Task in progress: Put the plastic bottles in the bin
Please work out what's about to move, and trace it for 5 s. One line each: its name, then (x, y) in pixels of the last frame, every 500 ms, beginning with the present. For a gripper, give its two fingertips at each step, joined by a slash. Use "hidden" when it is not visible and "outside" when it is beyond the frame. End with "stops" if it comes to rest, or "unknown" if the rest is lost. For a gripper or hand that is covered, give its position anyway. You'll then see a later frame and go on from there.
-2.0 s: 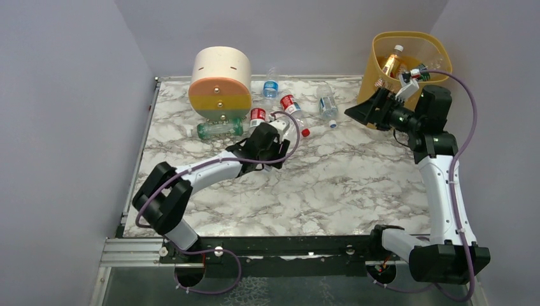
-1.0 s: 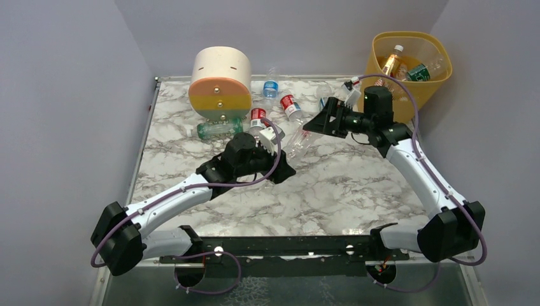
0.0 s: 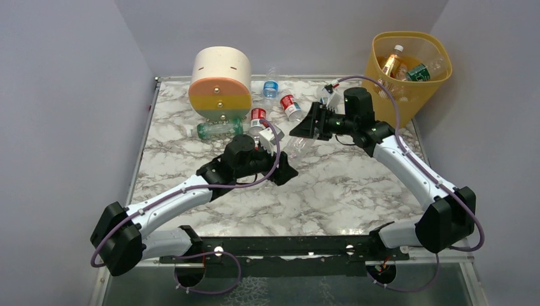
clear unlabeled plastic bottle: (302, 143) (302, 140) (291, 123) (347, 75) (394, 60) (414, 52) (418, 53) (415, 52) (402, 52) (398, 59) (402, 63)
robot's left gripper: (285, 160)/(298, 172) (278, 147)/(296, 161) (260, 131)/(283, 143) (257, 133)/(280, 144) (258, 135)/(282, 146) stops
robot's right gripper: (291, 133)/(301, 135) (291, 130)/(301, 132) (294, 100)/(306, 101) (358, 50)/(370, 56) (415, 39)/(424, 50) (446, 34)/(454, 50) (453, 32)/(461, 48) (440, 29)/(449, 46) (424, 31)/(434, 46) (419, 34)/(433, 53) (420, 29)/(435, 47)

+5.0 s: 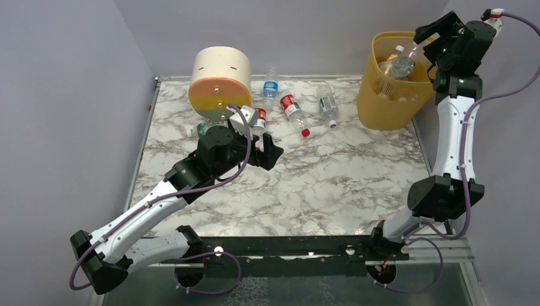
clear unlabeled plastic bottle: (402, 63) (399, 65) (395, 65) (391, 65) stops
red-label bottle with red cap: (294, 112) (294, 112) (294, 112) (294, 112) (294, 112) (294, 112) (294, 112) (292, 110) (294, 111) (300, 73) (369, 30)
robot's left gripper: (260, 138)/(283, 149) (262, 141)/(285, 152) (262, 141)/(284, 152) (263, 141)/(285, 152) (269, 144)/(291, 153) (259, 161)/(280, 167) (256, 165)/(278, 170) (253, 167)/(275, 172) (250, 171)/(271, 175) stops
robot's right gripper: (420, 29)/(435, 47) (403, 60)/(414, 70) (398, 61)/(407, 70) (397, 58)/(410, 70) (382, 47)/(400, 56) (291, 91)/(308, 91) (287, 109)/(303, 108) (287, 113)/(301, 112) (290, 113)/(298, 113) (298, 77)/(308, 76) (361, 25)/(372, 28)

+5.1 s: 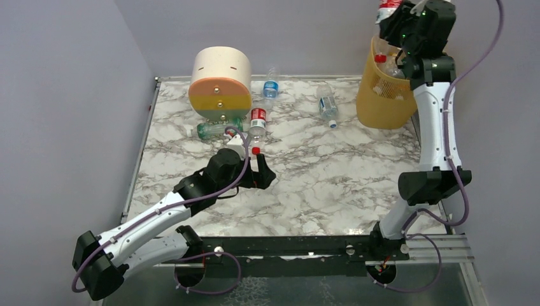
red-label bottle with red cap: (386, 22) (411, 30) (415, 39) (403, 44) stops
clear bottle with pale blue label: (327, 105) (327, 105) (327, 105) (327, 105) (327, 105) (327, 105) (327, 105) (327, 105) (326, 102) (326, 86) (366, 53)
robot's left gripper: (254, 171)/(275, 175) (256, 170)/(277, 174) (258, 167)/(280, 172) (258, 167)/(280, 172) (259, 161)/(281, 166) (258, 162)/(280, 167) stops
robot's right gripper: (381, 22)/(392, 26) (429, 25)/(438, 32) (415, 34)/(430, 48) (409, 40)/(425, 55) (373, 64)/(392, 74) (319, 93)/(341, 95) (310, 101)/(331, 99) (320, 103)/(341, 103) (317, 115)/(332, 115) (319, 105)/(333, 105) (347, 43)/(365, 44)

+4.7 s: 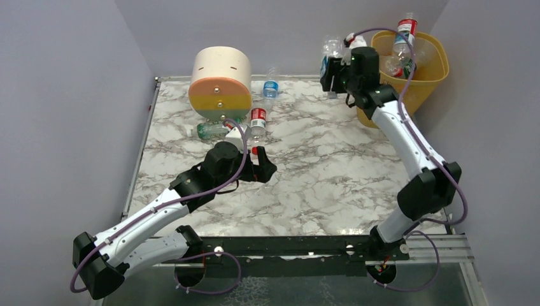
clear bottle with pale blue label: (332, 64) (389, 46) (445, 27) (429, 55) (423, 66) (426, 65) stops
robot's left gripper: (254, 163)/(276, 167) (254, 162)/(276, 167) (255, 161)/(277, 166) (257, 161)/(279, 166) (257, 161)/(279, 166) (255, 161)/(278, 166) (243, 157)/(267, 159) (234, 151)/(257, 149) (242, 142)/(264, 140) (245, 145)/(262, 144) (251, 149)/(259, 149)
robot's right gripper: (324, 80)/(339, 79) (390, 28)/(407, 34) (427, 35)/(441, 45) (415, 41)/(432, 55) (413, 42)/(430, 57) (383, 48)/(403, 59) (314, 108)/(332, 109) (303, 125)/(323, 125) (305, 135)/(324, 135) (305, 138)/(325, 138) (303, 139)/(322, 139)

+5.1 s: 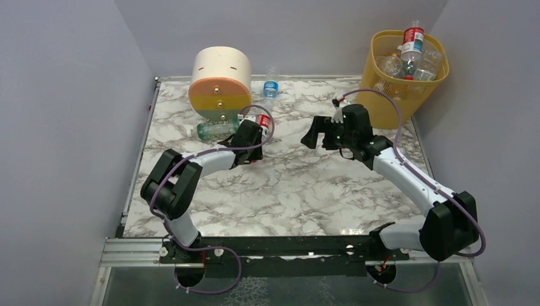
red-label bottle with red cap: (260, 131) (261, 132) (260, 134) (260, 133) (263, 128) (263, 131) (263, 134) (263, 135) (266, 134) (269, 132) (271, 131)
robot's left gripper: (252, 153)/(260, 153) (253, 155)/(262, 155) (252, 158)/(261, 157) (252, 157)/(260, 157) (254, 157)/(262, 157) (252, 162)/(260, 161) (253, 163)/(260, 163) (255, 165)/(263, 164) (257, 164)/(264, 163) (263, 161)/(270, 160) (265, 159)/(272, 159)
robot's right gripper: (302, 140)/(322, 140) (301, 140)/(320, 141) (300, 139)/(319, 139) (299, 139)/(319, 139) (297, 140)/(315, 141) (295, 137)/(312, 139) (292, 133)/(308, 134) (290, 134)/(303, 135) (284, 137)/(297, 137) (271, 138)/(284, 140) (263, 134)/(274, 136)

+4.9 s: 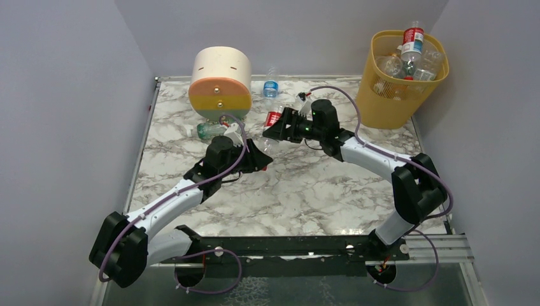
red-label bottle with red cap: (271, 131) (271, 129) (274, 131) (276, 132) (279, 133) (331, 69) (389, 30) hidden hidden hidden hidden
robot's left gripper: (265, 160)/(272, 159) (264, 160)/(275, 159) (260, 158)/(277, 158) (256, 160)/(273, 160) (254, 160)/(272, 160) (253, 161)/(271, 161) (254, 161)/(272, 161) (255, 162)/(273, 162) stops
robot's right gripper: (264, 134)/(275, 136) (264, 134)/(272, 135) (267, 139)/(275, 140) (270, 139)/(278, 139) (273, 138)/(282, 138) (308, 77)/(320, 77) (393, 11)/(409, 18) (433, 10)/(451, 19) (429, 28)/(445, 36) (415, 46)/(430, 53) (406, 56)/(425, 67)

